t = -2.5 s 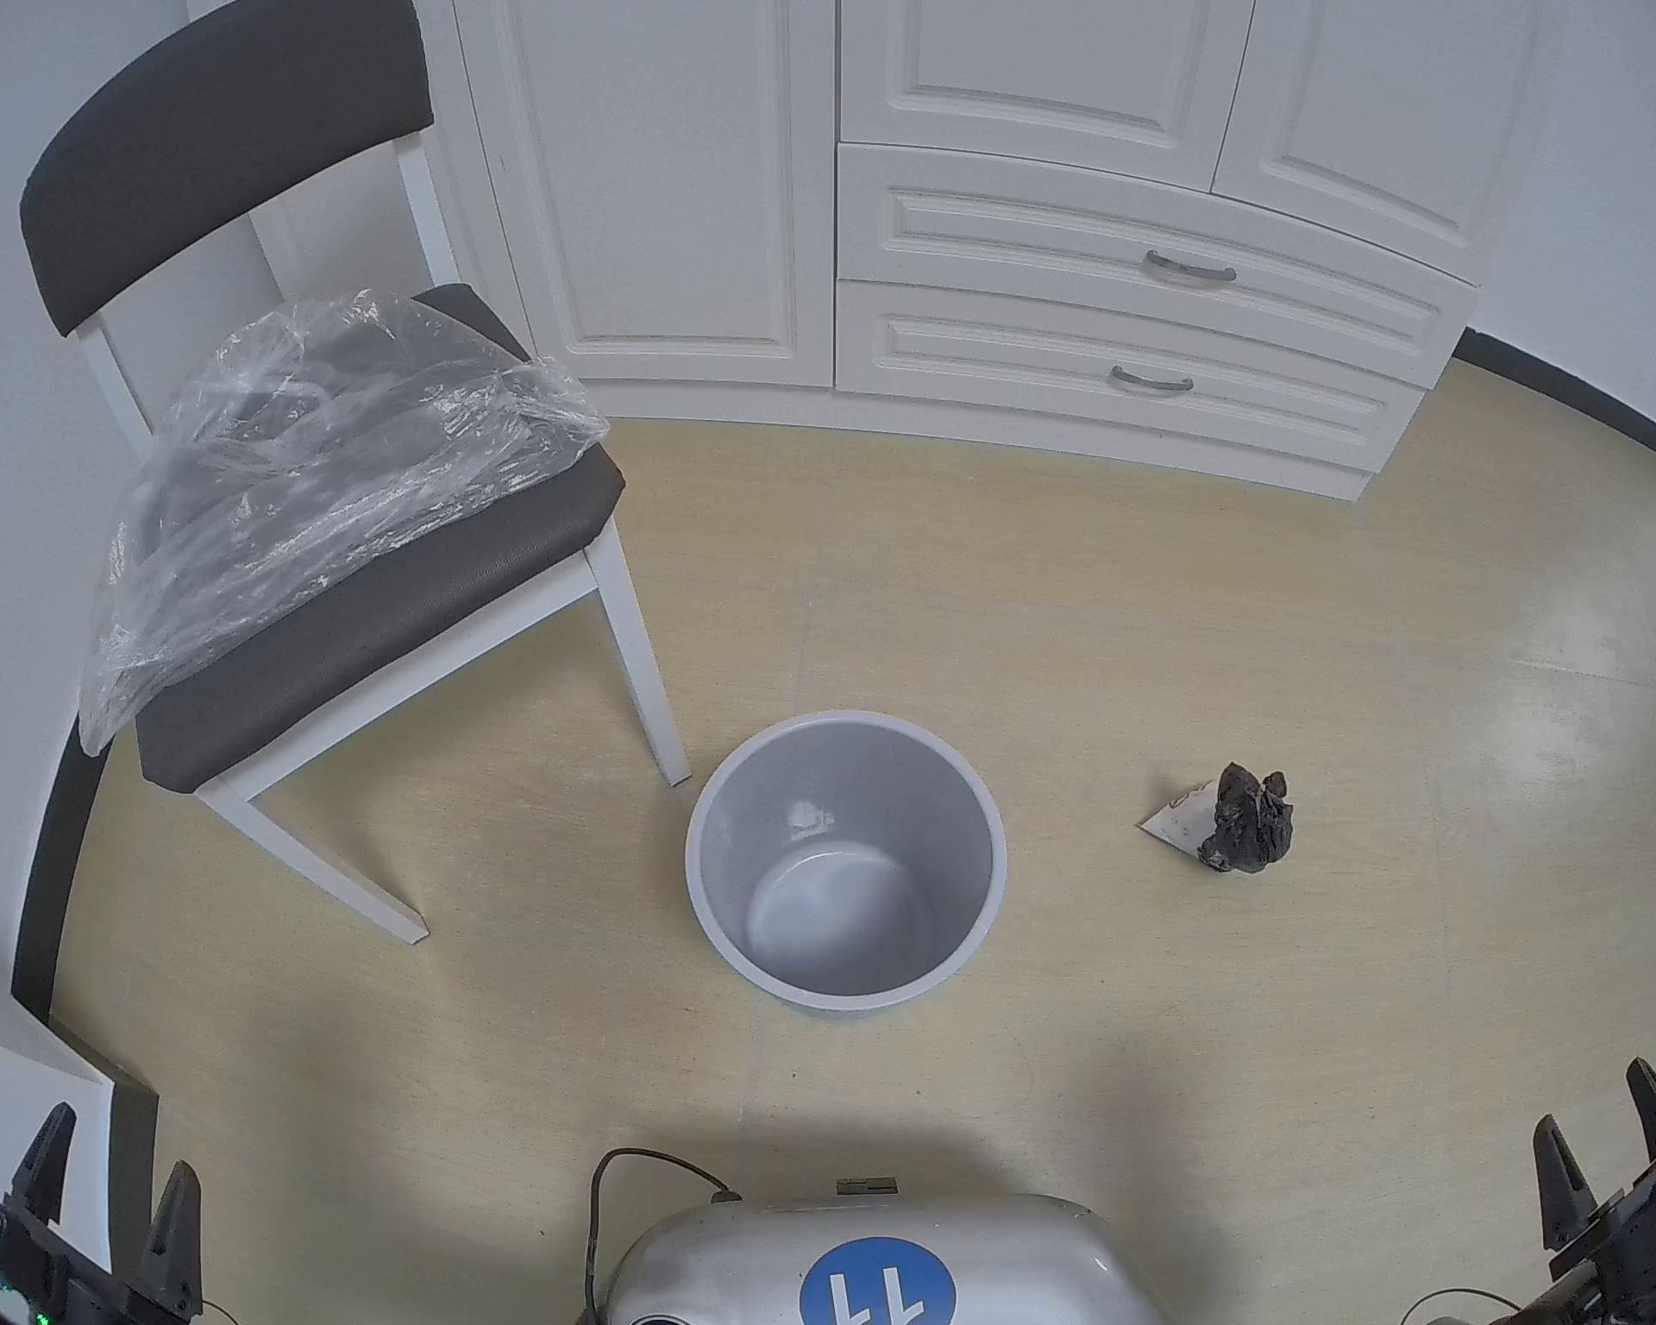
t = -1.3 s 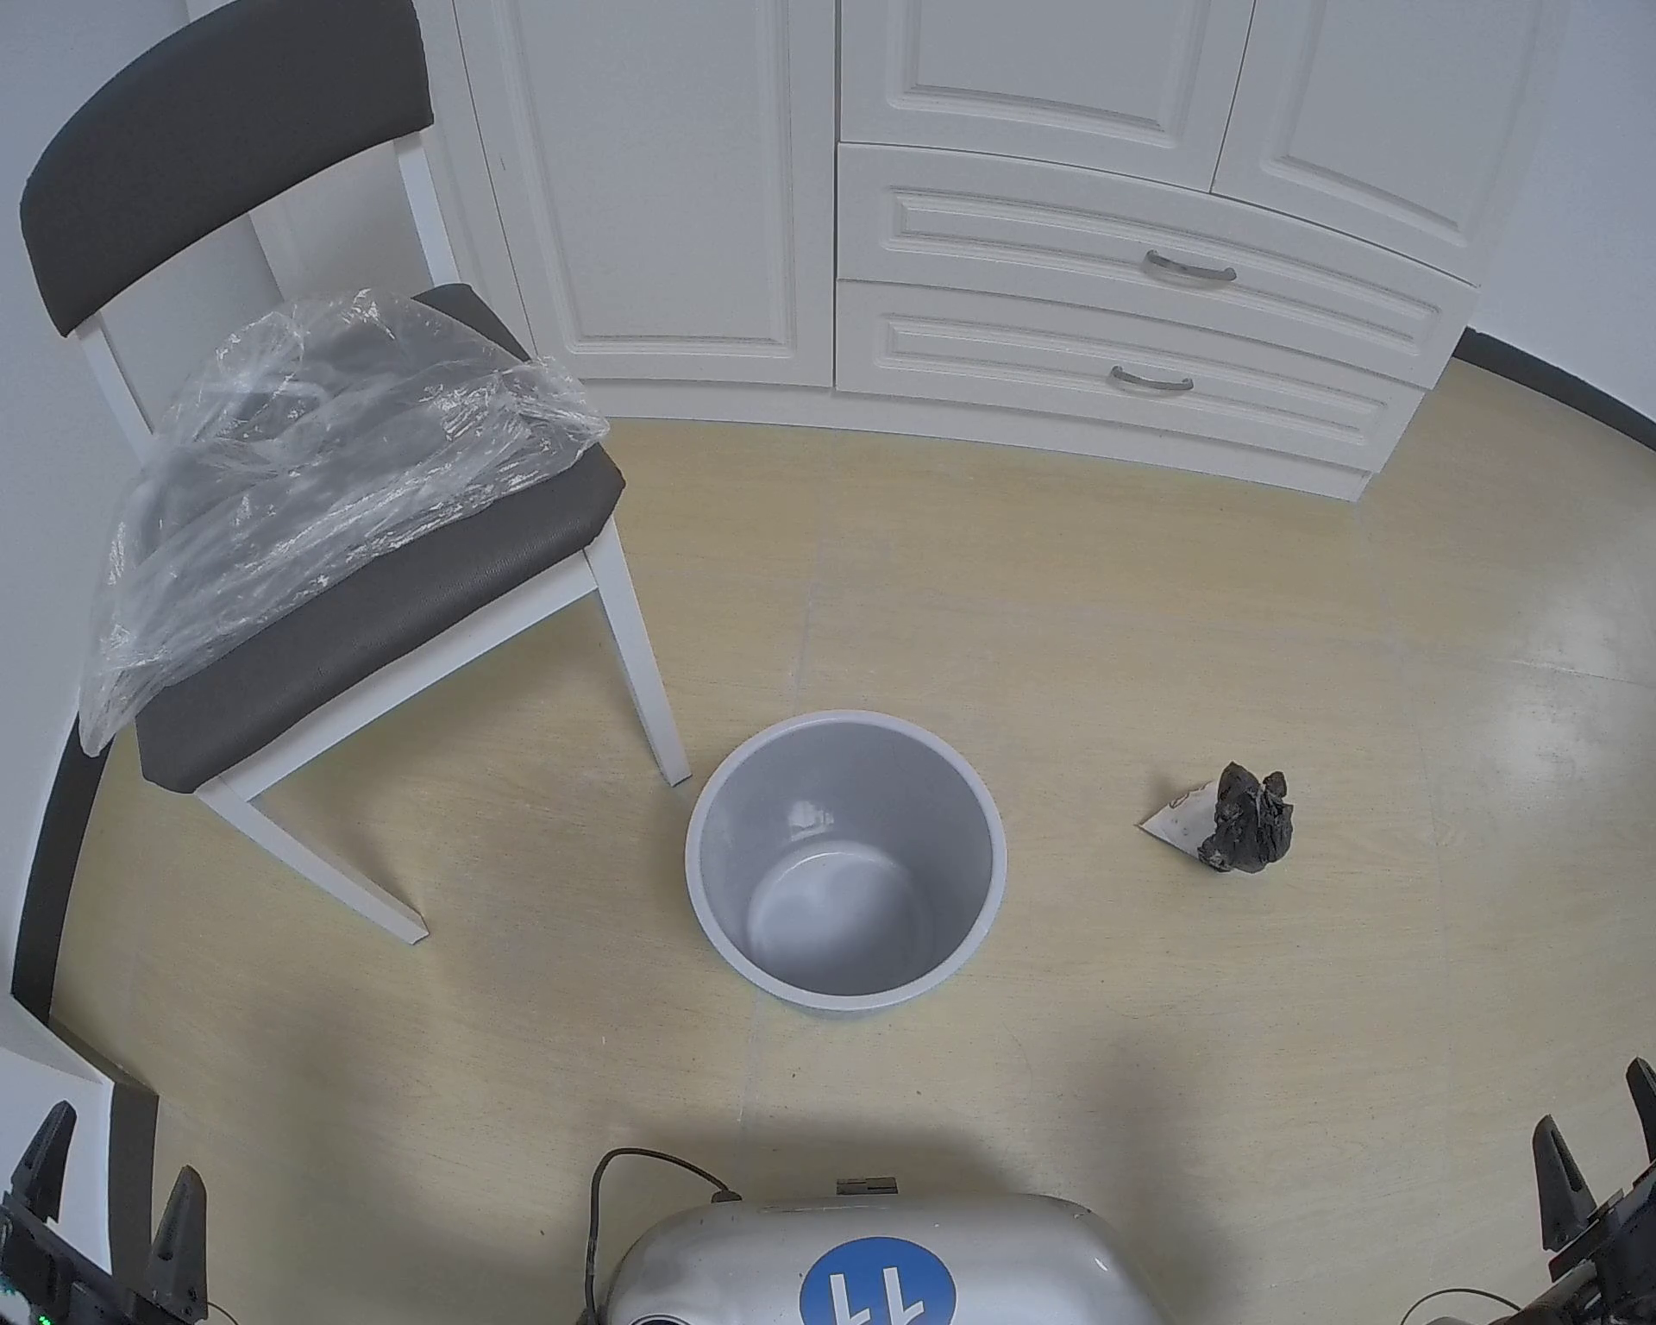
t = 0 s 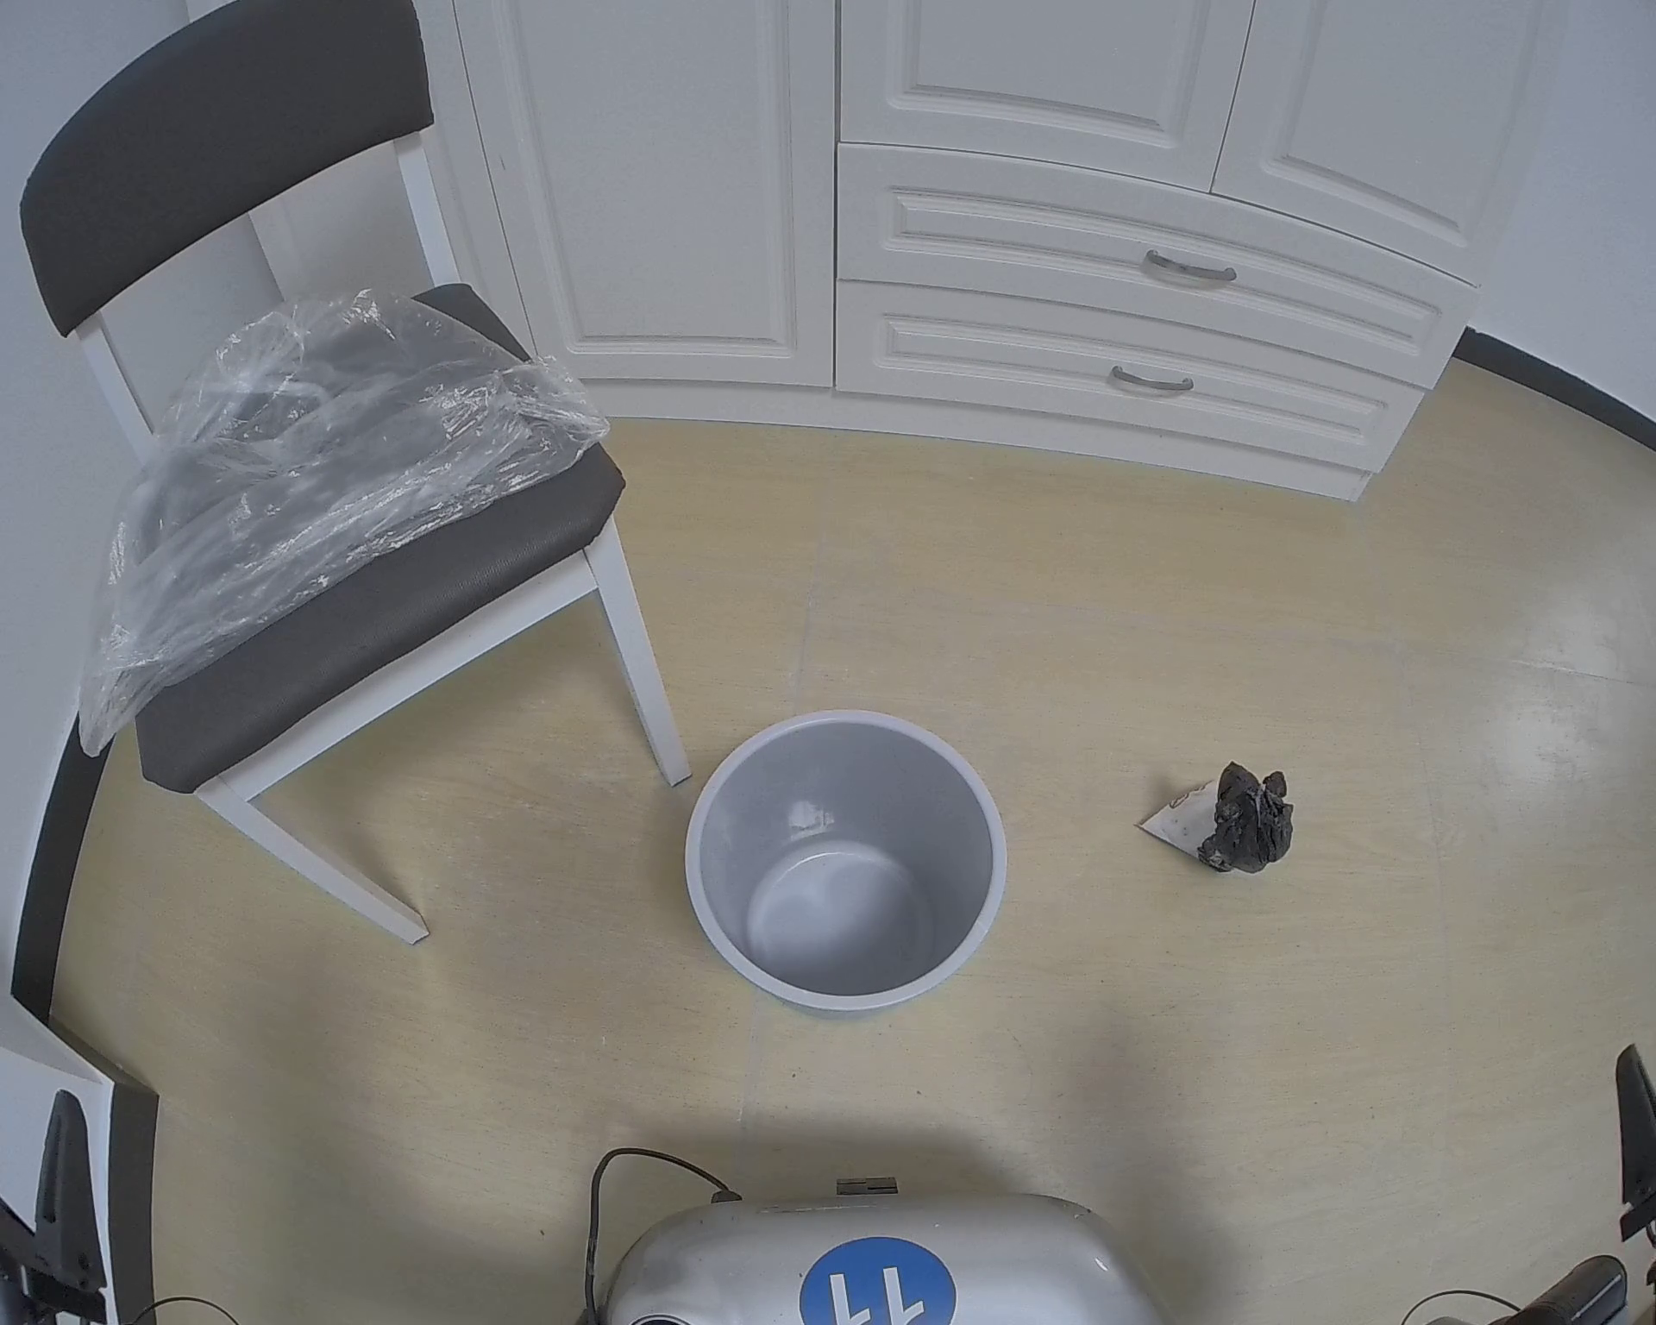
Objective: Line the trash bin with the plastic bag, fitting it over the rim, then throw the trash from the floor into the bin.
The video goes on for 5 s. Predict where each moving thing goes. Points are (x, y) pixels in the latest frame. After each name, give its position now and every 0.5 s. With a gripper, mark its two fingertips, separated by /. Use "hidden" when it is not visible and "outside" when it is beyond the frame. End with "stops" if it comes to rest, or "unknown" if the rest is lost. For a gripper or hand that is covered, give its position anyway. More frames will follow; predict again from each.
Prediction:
clear plastic bag: (321, 481) (321, 481) (321, 481) (321, 481) (321, 480) (324, 473) (336, 458) (347, 445) (343, 443) (339, 451) (337, 456)
robot's left gripper: outside/(65, 1089) outside/(39, 903) outside/(40, 770) outside/(65, 762) outside/(77, 742) outside/(80, 731) (13, 621)/(102, 620) (38, 617)/(128, 611) outside/(87, 551) (12, 605)/(101, 595) (17, 634)/(104, 629)
robot's right gripper: (1629, 1051)/outside outside (1573, 623)/(1637, 629) (1541, 626)/(1609, 631) (1529, 625)/(1597, 636) (1528, 605)/(1596, 621) (1529, 600)/(1597, 617) (1537, 584)/(1604, 603) (1544, 579)/(1610, 599) (1541, 586)/(1607, 605) (1536, 592)/(1603, 609)

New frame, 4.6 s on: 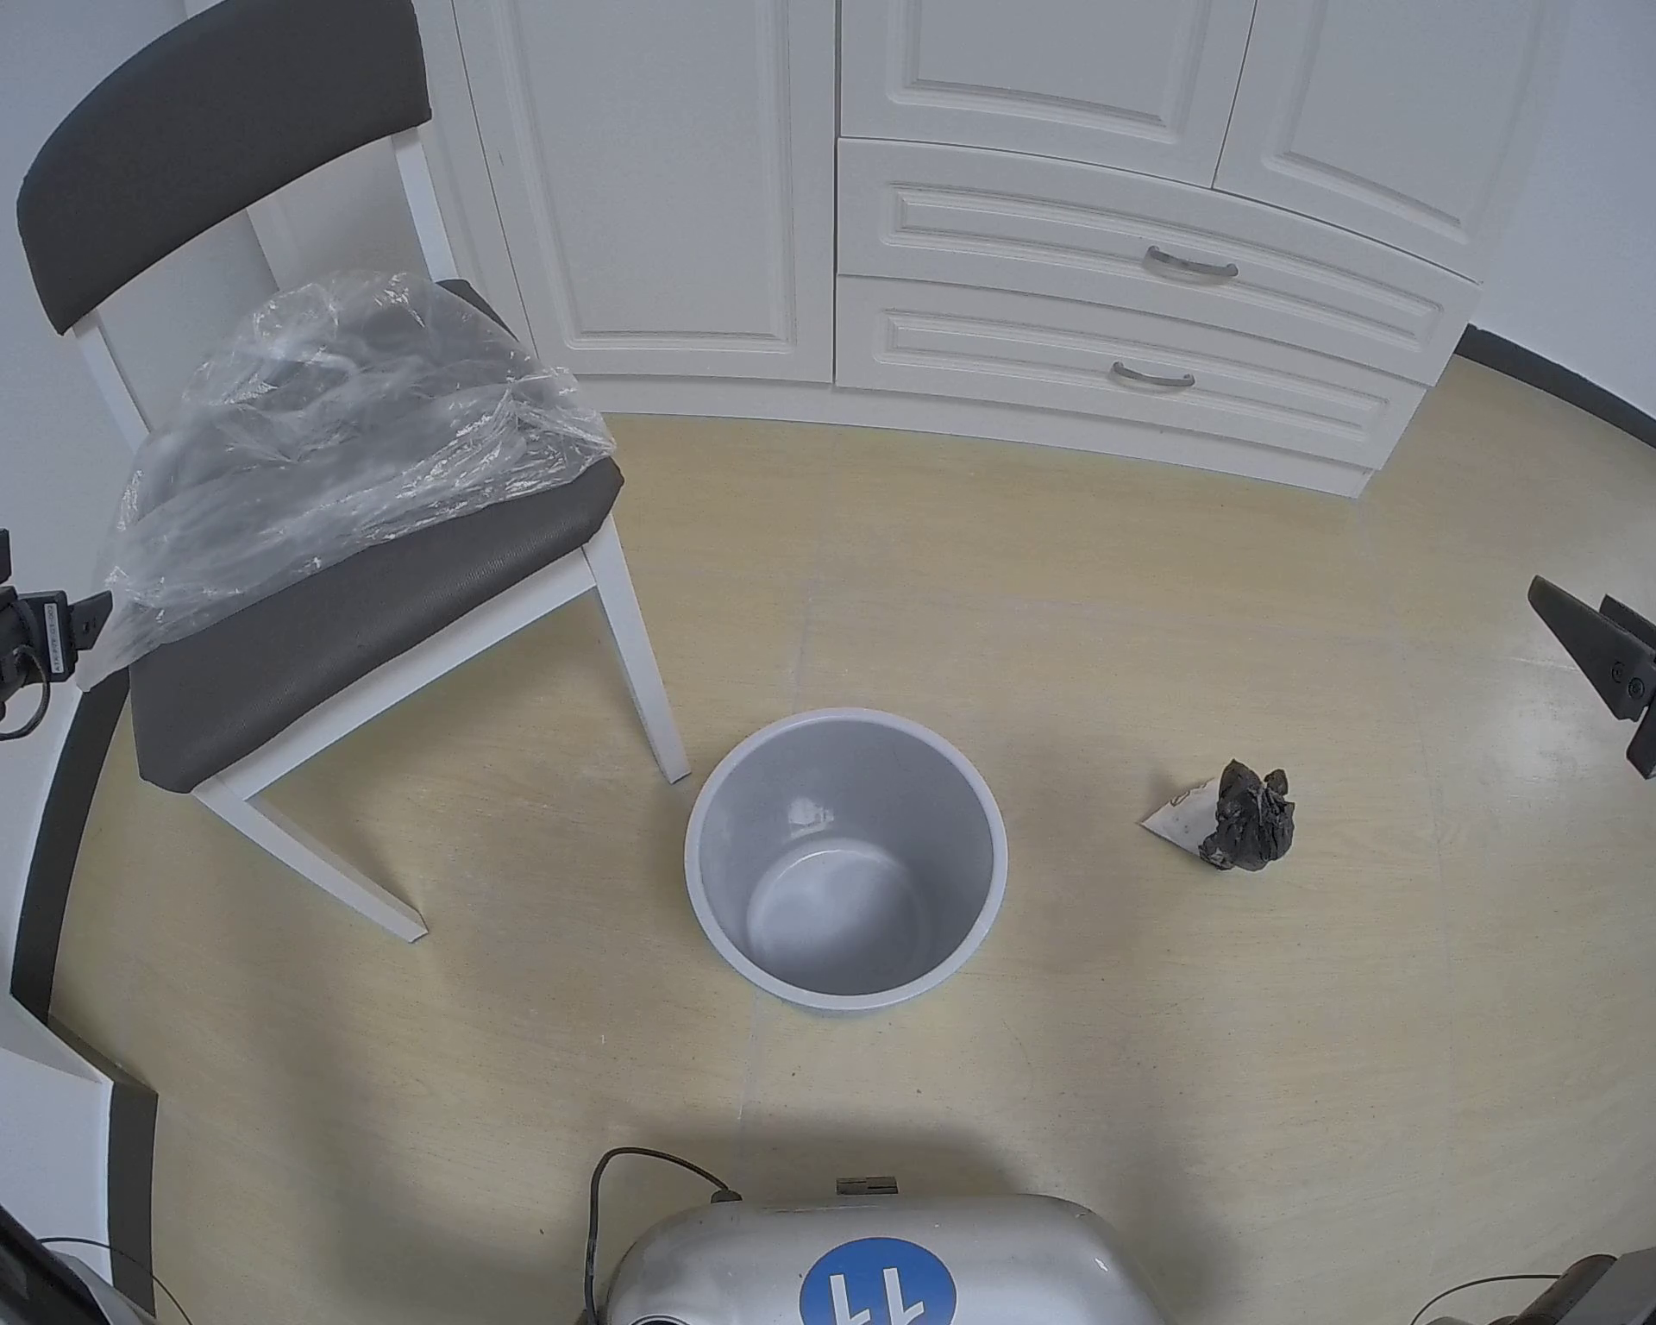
robot's left gripper: (12, 615)/(101, 606) (18, 638)/(106, 633) (13, 655)/(98, 656) (36, 626)/(120, 622) (37, 558)/(123, 547) (25, 572)/(115, 562) (21, 600)/(117, 600) (28, 593)/(91, 594) (56, 584)/(61, 584) (58, 587)/(69, 588) (21, 650)/(124, 665)
robot's right gripper: (1541, 588)/(1607, 606) (1536, 592)/(1603, 609) (1535, 592)/(1602, 610) (1538, 586)/(1605, 605) (1543, 580)/(1610, 600) (1545, 581)/(1611, 600) (1539, 584)/(1605, 603) (1537, 585)/(1603, 603) (1529, 584)/(1595, 599) (1515, 598)/(1585, 611) (1466, 647)/(1545, 654)

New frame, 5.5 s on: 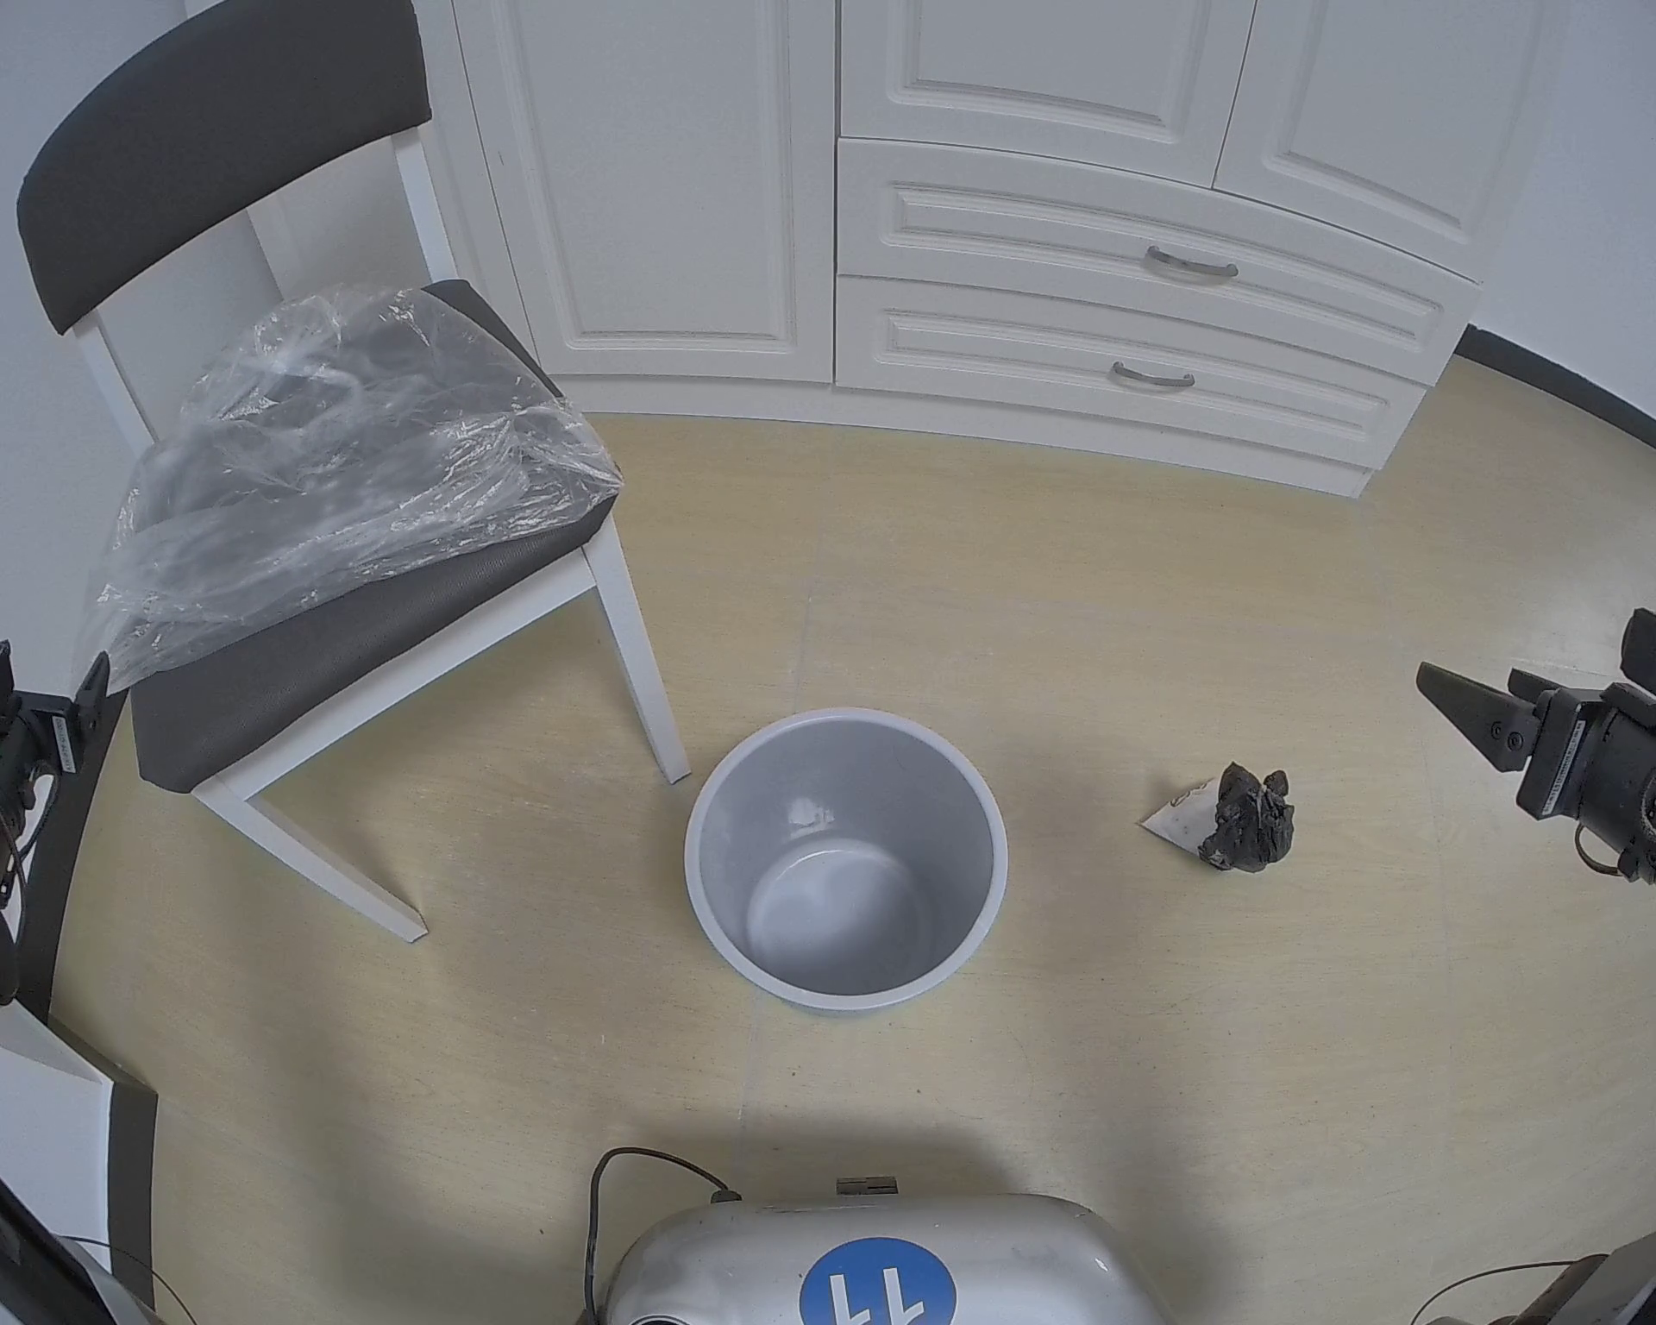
clear plastic bag: (341, 471) (341, 471) (341, 471) (341, 471) (342, 462) (345, 456) (352, 456) (395, 448) (444, 440) (432, 463) (395, 529)
robot's left gripper: (4, 656)/(97, 664) (26, 650)/(116, 646) (30, 638)/(119, 632) (42, 636)/(129, 622) (43, 597)/(128, 566) (47, 571)/(132, 537) (90, 561)/(95, 559) (112, 528)/(117, 526) (229, 365)/(235, 362) (228, 233)/(233, 227) (243, 210)/(248, 204)
robot's right gripper: (1428, 674)/(1514, 680) (1427, 673)/(1514, 680) (1422, 678)/(1509, 685) (1422, 676)/(1509, 683) (1419, 680)/(1507, 686) (1417, 682)/(1505, 688) (1402, 682)/(1493, 686) (1285, 624)/(1411, 645) (1076, 694)/(1228, 691) (888, 868)/(1050, 833) (761, 1002)/(927, 956)

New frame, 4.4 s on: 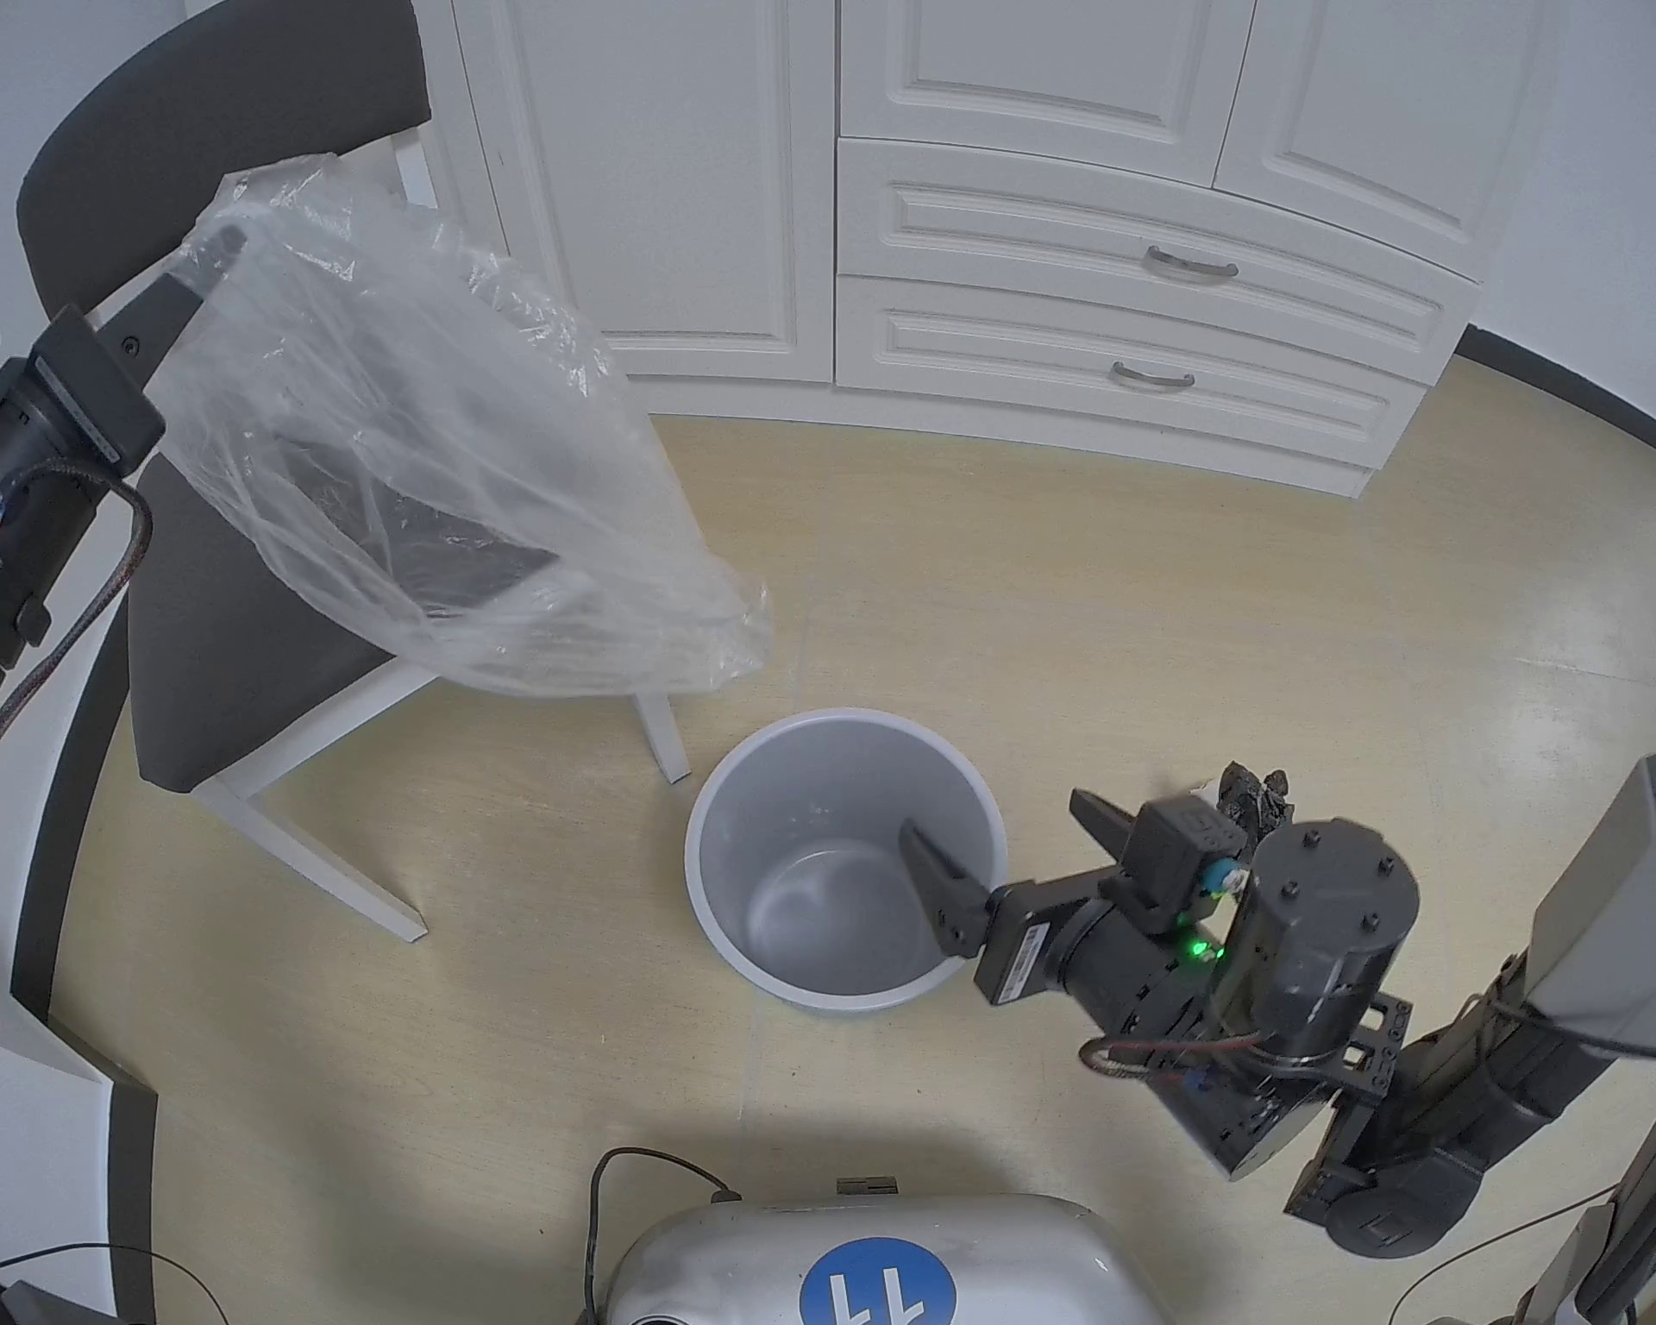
clear plastic bag: (440, 450) (401, 515) (376, 579) (373, 616) (353, 612) (348, 594) (365, 585) (458, 577) (730, 735) (863, 772) (891, 779)
robot's left gripper: (229, 246)/(235, 240) (239, 211)/(244, 205) (258, 217)/(263, 211) (260, 222)/(266, 216) (269, 219)/(274, 214) (264, 216)/(269, 210) (263, 215)/(268, 209) (285, 247)/(290, 242) (440, 576)/(448, 577) (547, 712)/(555, 715) (538, 726)/(544, 727)
robot's right gripper: (912, 830)/(1072, 802) (787, 992)/(953, 940) (609, 1109)/(781, 1052) (518, 1134)/(686, 1090) (500, 1021)/(659, 1008) (505, 954)/(657, 958) (570, 835)/(690, 855) (748, 823)/(755, 824) (1054, 633)/(1061, 635) (1216, 587)/(1223, 588) (1274, 666)/(1281, 664)

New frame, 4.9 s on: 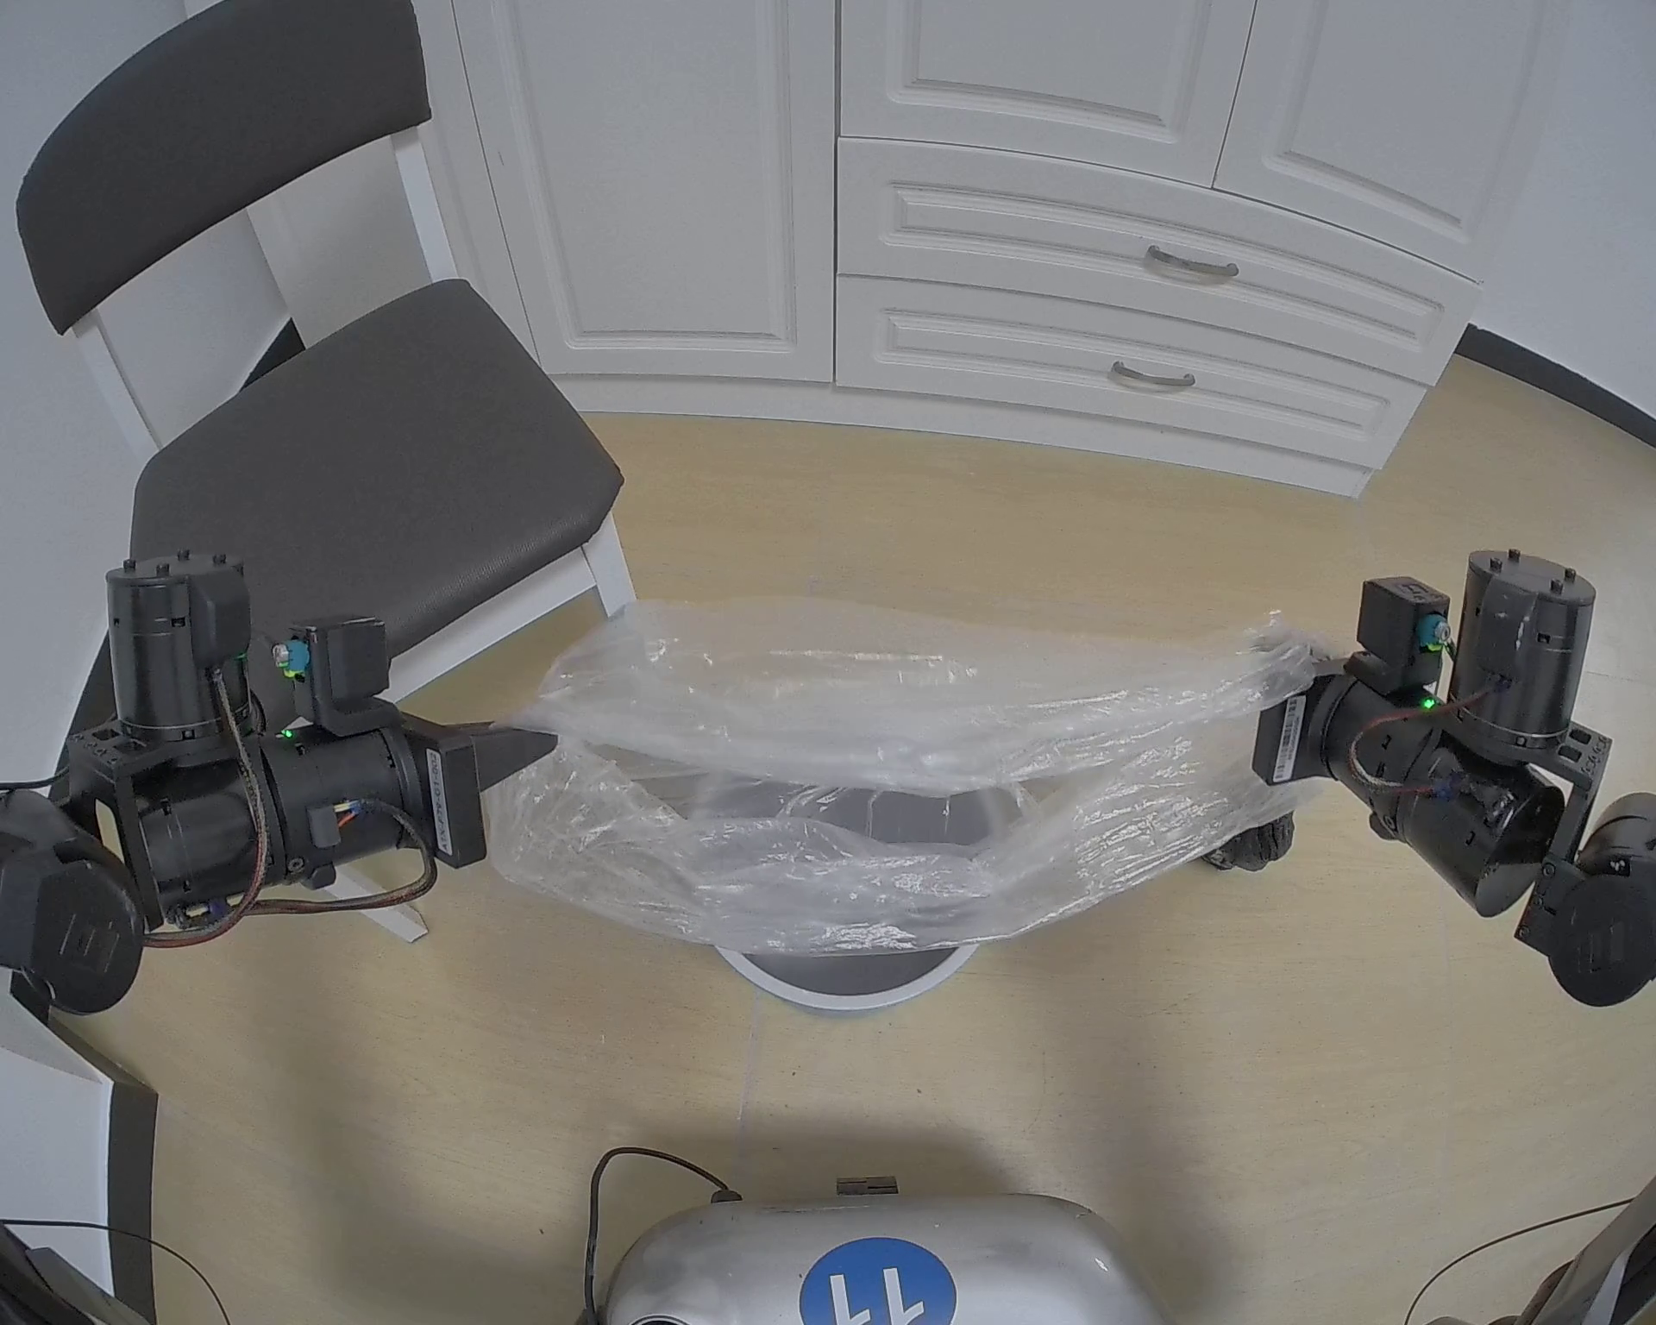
clear plastic bag: (885, 774) (913, 802) (911, 818) (999, 833) (1007, 776) (959, 718) (941, 666) (950, 629) (952, 639) (978, 657) (991, 646)
robot's left gripper: (542, 733)/(549, 735) (539, 741)/(545, 743) (524, 751)/(562, 760) (511, 782)/(614, 826) (587, 910)/(684, 994) (635, 882)/(748, 952) (620, 853)/(732, 906) (546, 800)/(655, 838) (542, 776)/(648, 801) (615, 780)/(715, 795) (663, 850)/(755, 887)
robot's right gripper: (1263, 648)/(1270, 647) (1307, 700)/(1313, 697) (1288, 691)/(1295, 688) (1190, 579)/(1198, 579) (1117, 446)/(1125, 450) (1103, 397)/(1112, 403) (1127, 359)/(1136, 366) (1151, 336)/(1160, 344) (1125, 348)/(1135, 356) (1119, 348)/(1128, 357) (1152, 313)/(1162, 322)

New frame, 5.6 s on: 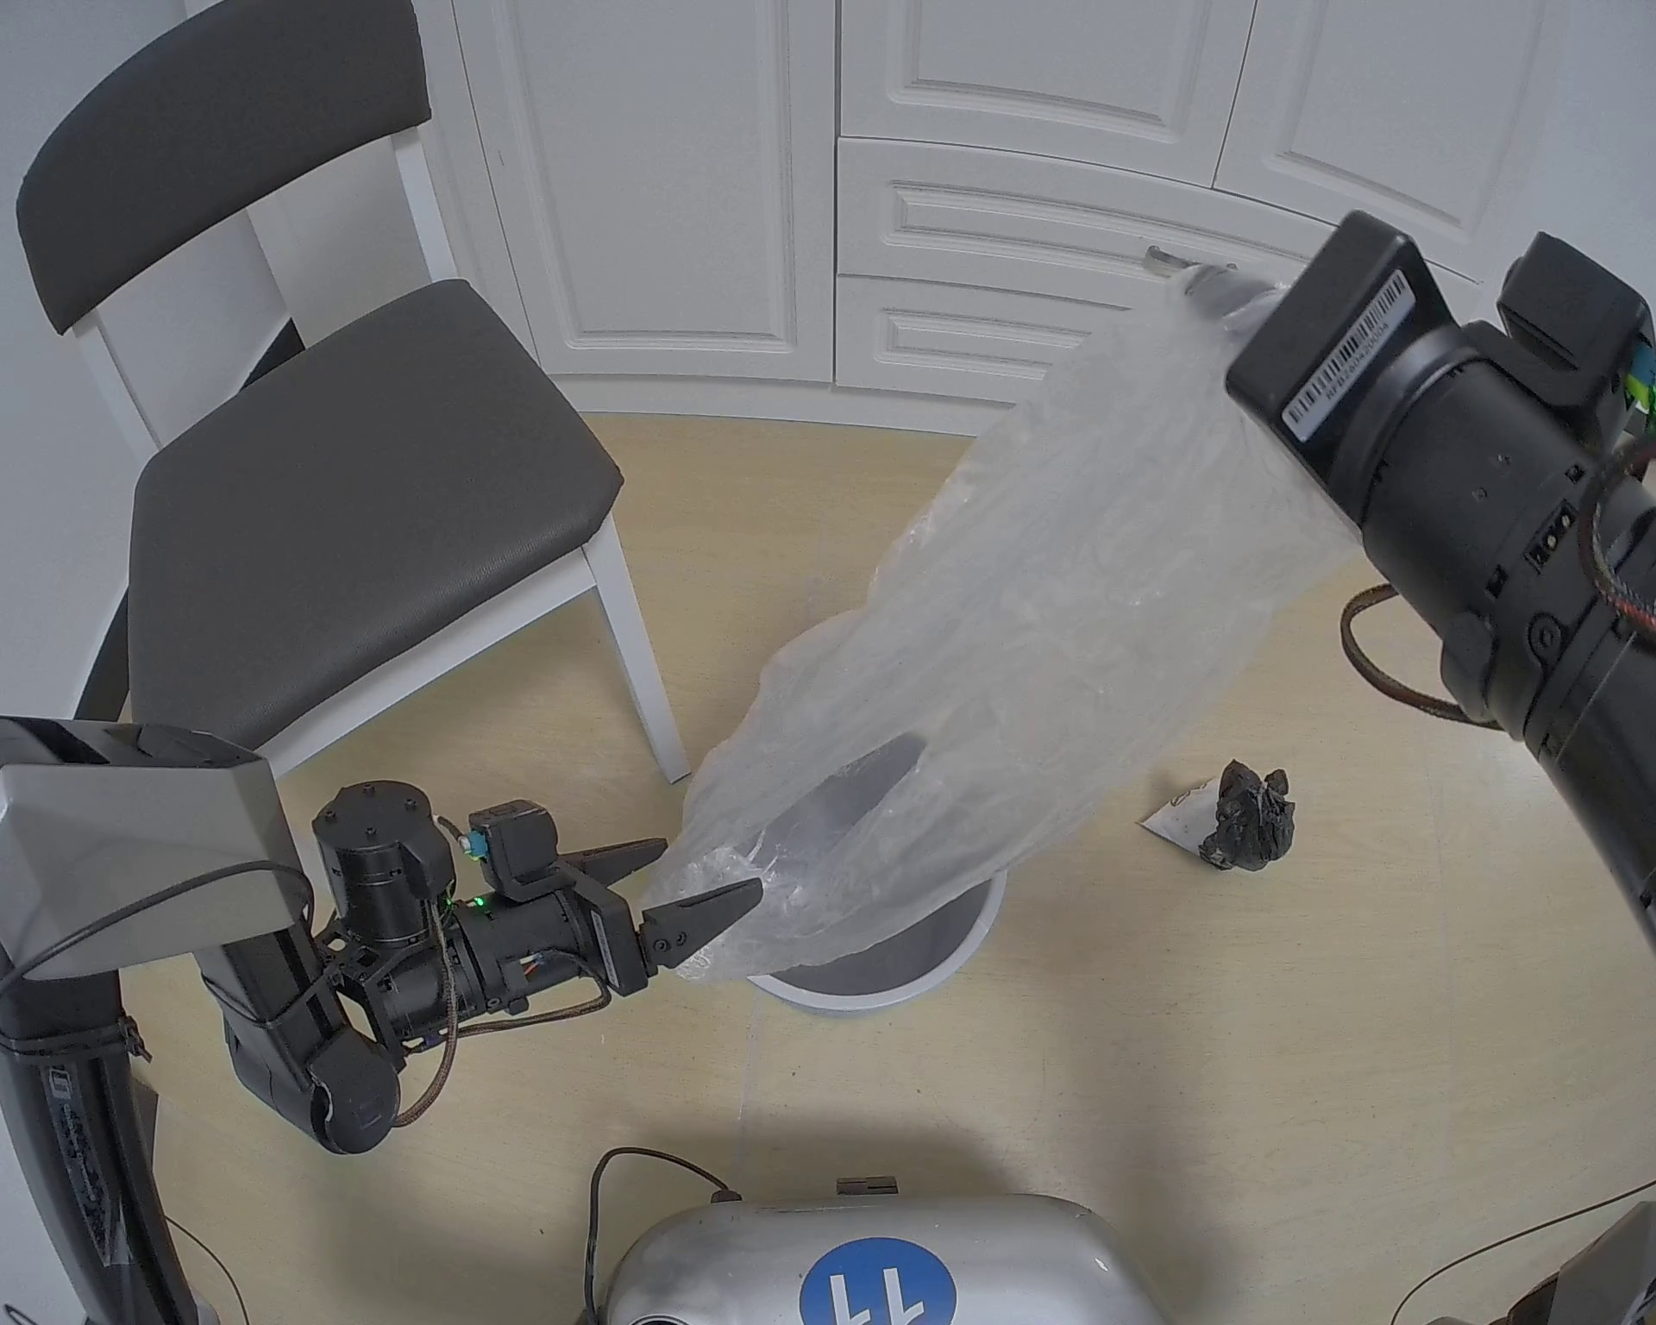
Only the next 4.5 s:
clear plastic bag: (1007, 631) (1006, 630) (1005, 628) (1004, 626) (1001, 647) (987, 673) (959, 706) (932, 749) (908, 829) (875, 833)
robot's left gripper: (660, 849)/(751, 887) (666, 859)/(758, 904) (700, 892)/(792, 944) (695, 885)/(785, 930) (670, 852)/(760, 889) (709, 870)/(734, 881) (711, 859)/(716, 861) (657, 786)/(662, 788) (608, 746)/(613, 750) (535, 642)/(542, 645)
robot's right gripper: (1205, 280)/(1214, 290) (1206, 277)/(1215, 286) (1167, 278)/(1176, 288) (1166, 279)/(1175, 289) (1148, 285)/(1158, 295) (1143, 293)/(1153, 304) (1164, 355)/(1174, 363) (1220, 566)/(1229, 567) (1273, 766)/(1281, 762) (1264, 820)/(1271, 815)

